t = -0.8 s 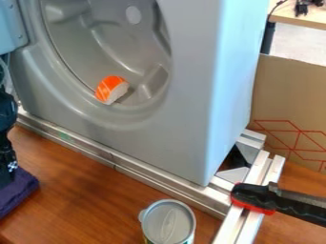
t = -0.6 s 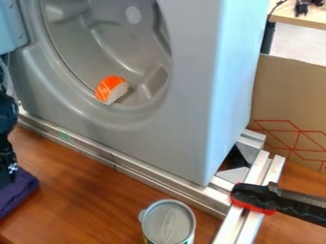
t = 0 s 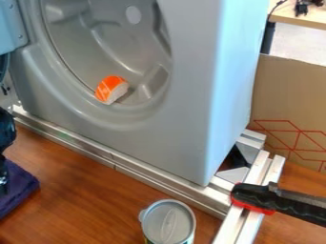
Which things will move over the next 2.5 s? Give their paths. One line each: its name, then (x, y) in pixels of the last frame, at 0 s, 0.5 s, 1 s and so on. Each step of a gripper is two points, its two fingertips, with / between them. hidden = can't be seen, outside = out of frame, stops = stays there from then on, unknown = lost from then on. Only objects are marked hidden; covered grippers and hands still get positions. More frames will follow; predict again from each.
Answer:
purple cloth: (4, 187) (4, 187) (4, 187) (8, 186) (32, 179) (54, 172)
black robot gripper: (5, 196)/(0, 187) outside (2, 208)/(0, 201) (6, 206)/(0, 198) (32, 196)/(25, 188) (57, 187)/(49, 179)

